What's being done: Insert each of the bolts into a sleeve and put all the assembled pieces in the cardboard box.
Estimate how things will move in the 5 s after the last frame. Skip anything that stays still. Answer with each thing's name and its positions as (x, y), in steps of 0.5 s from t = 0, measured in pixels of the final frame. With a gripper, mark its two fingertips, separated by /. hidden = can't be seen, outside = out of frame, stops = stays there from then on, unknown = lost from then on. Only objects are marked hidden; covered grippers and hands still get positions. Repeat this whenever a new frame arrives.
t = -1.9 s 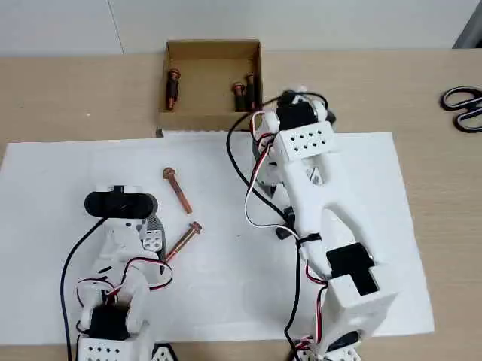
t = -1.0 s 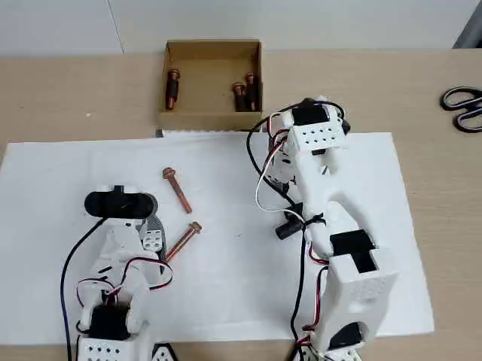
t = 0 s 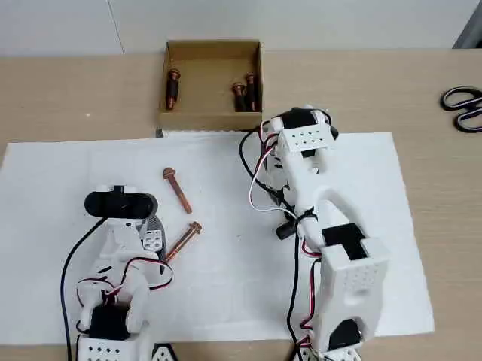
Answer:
black sleeve: (295, 211) (291, 207) (290, 205) (289, 205) (296, 196) (306, 185) (315, 174) (327, 202) (339, 234) hidden hidden
left gripper: (148, 214)/(154, 214) (148, 214)/(154, 214) (148, 214)/(154, 214) (148, 214)/(154, 214) (139, 200)/(145, 200) (126, 182)/(133, 183) (114, 165)/(122, 165) (137, 171)/(149, 174) (173, 206)/(192, 215) (178, 224)/(198, 235) (177, 237)/(195, 250)
right gripper: (279, 206)/(305, 199) (279, 211)/(303, 201) (279, 212)/(301, 202) (279, 211)/(298, 202) (287, 200)/(305, 193) (296, 186)/(315, 182) (305, 172)/(324, 171) (317, 199)/(336, 201) (329, 231)/(349, 234) (336, 241)/(355, 244) (338, 242)/(357, 246)

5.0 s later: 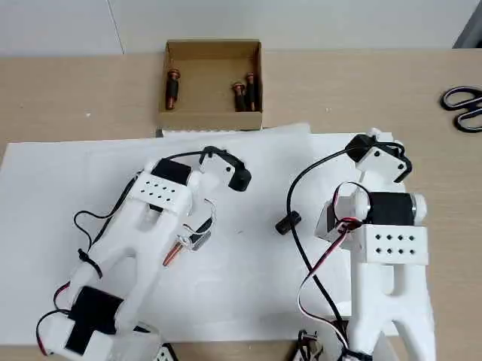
copper bolt: (182, 243) (182, 243) (181, 242) (182, 239) (177, 216) hidden (120, 205) (125, 196) (150, 187) (192, 191) (217, 202)
black sleeve: hidden hidden hidden hidden (349, 211) (341, 215) (309, 212) (282, 209) (271, 207) (261, 210) (246, 225)
left gripper: (177, 237)/(195, 250) (176, 234)/(193, 245) (175, 235)/(190, 245) (178, 234)/(190, 244) (174, 209)/(184, 216) (162, 188)/(171, 194) (131, 188)/(144, 193) (116, 183)/(131, 184) (139, 176)/(155, 175) (182, 180)/(198, 180) (205, 190)/(222, 190)
right gripper: (338, 242)/(357, 246) (338, 242)/(357, 246) (338, 242)/(357, 246) (338, 242)/(357, 246) (339, 224)/(357, 227) (332, 220)/(351, 219) (301, 220)/(318, 214) (274, 216)/(291, 208) (261, 213)/(279, 205) (249, 215)/(268, 208) (237, 231)/(253, 221)

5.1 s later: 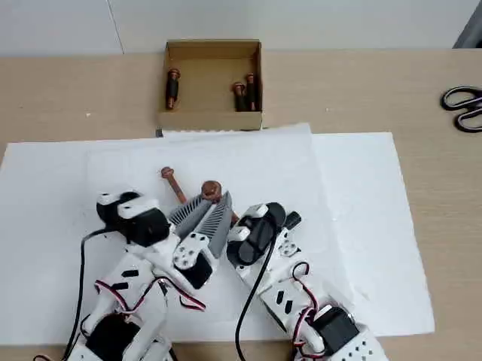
copper bolt: (222, 204) (224, 206) (225, 207) (223, 205) (218, 198) (207, 200) (182, 211) (161, 214) (149, 200) hidden (144, 223)
black sleeve: (243, 228) (242, 228) (242, 227) (240, 226) (236, 225) (246, 221) (275, 215) (303, 207) (325, 195) (323, 190) (322, 190)
left gripper: (210, 192)/(227, 192) (212, 193)/(229, 194) (214, 195)/(230, 197) (214, 194)/(230, 197) (211, 188)/(226, 192) (200, 191)/(214, 194) (174, 203)/(188, 204) (154, 207)/(167, 207) (145, 190)/(159, 190) (147, 188)/(158, 190) (139, 215)/(152, 217)
right gripper: (235, 234)/(250, 223) (234, 234)/(250, 223) (234, 233)/(250, 222) (232, 232)/(248, 222) (227, 232)/(244, 221) (237, 229)/(255, 218) (265, 219)/(283, 212) (291, 206)/(310, 203) (312, 198)/(332, 196) stops

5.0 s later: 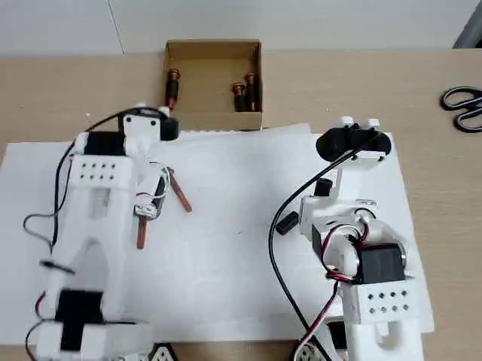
copper bolt: (144, 223) (146, 247) (147, 245) (147, 245) (144, 222) (140, 191) (146, 201) (151, 211) (182, 215) (202, 219) (205, 221)
black sleeve: (322, 190) (322, 190) (322, 190) (322, 190) (320, 191) (304, 199) (275, 218) (245, 237) (234, 241) (230, 244) (228, 245)
left gripper: (139, 215)/(152, 217) (142, 240)/(154, 243) (142, 238)/(157, 241) (142, 237)/(156, 241) (139, 214)/(152, 217) (134, 182)/(147, 184) (137, 190)/(151, 191) (140, 198)/(154, 197) (172, 201)/(186, 201) (191, 205)/(207, 205) (195, 206)/(211, 207)
right gripper: (313, 199)/(331, 198) (313, 199)/(331, 198) (313, 199)/(331, 198) (313, 199)/(331, 198) (309, 196)/(329, 195) (292, 201)/(313, 199) (265, 222)/(282, 216) (237, 244)/(252, 233) (228, 249)/(243, 237) (224, 253)/(239, 240) (222, 253)/(237, 241)

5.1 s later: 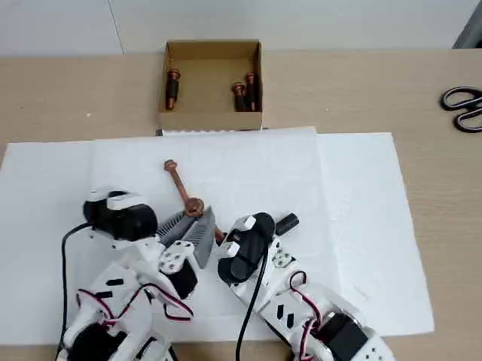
copper bolt: (206, 221) (211, 229) (217, 236) (222, 237) (233, 239) hidden (288, 210) (292, 179) (273, 107) (251, 72) (231, 66)
black sleeve: (228, 245) (227, 246) (226, 248) (228, 247) (236, 247) hidden (288, 213) (289, 185) (270, 110) (248, 77) (228, 71)
left gripper: (195, 206)/(211, 207) (202, 214)/(217, 216) (208, 222)/(223, 224) (210, 221)/(227, 228) (200, 216)/(233, 239) (181, 208)/(218, 216) (157, 212)/(163, 214) (158, 222)/(163, 223) stops
right gripper: (222, 253)/(237, 241) (220, 254)/(235, 242) (218, 255)/(233, 243) (220, 255)/(236, 242) (228, 253)/(244, 241) (235, 246)/(252, 236) (273, 210)/(294, 208) (274, 182)/(297, 181) (261, 115)/(280, 111) (239, 82)/(258, 79) (221, 72)/(239, 68)

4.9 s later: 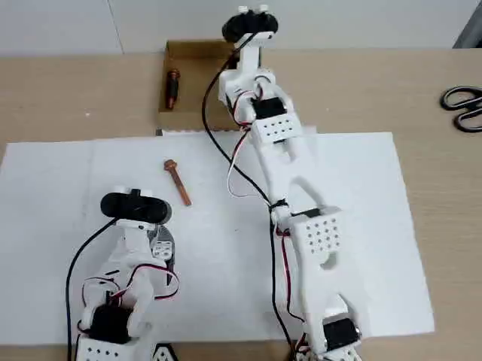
copper bolt: (235, 64) (213, 72) (209, 75) (213, 75) (218, 74) stops
black sleeve: (233, 69) (212, 78) (209, 86) (213, 86) (218, 85) stops
right gripper: (224, 74)/(242, 71) (208, 65)/(228, 59) (215, 75)/(240, 69) (225, 86)/(249, 80) (243, 113)/(267, 106) (261, 164)/(287, 155) (264, 199)/(290, 188) (266, 215)/(292, 202) (271, 224)/(297, 211) (274, 227)/(298, 215) (276, 228)/(299, 216)

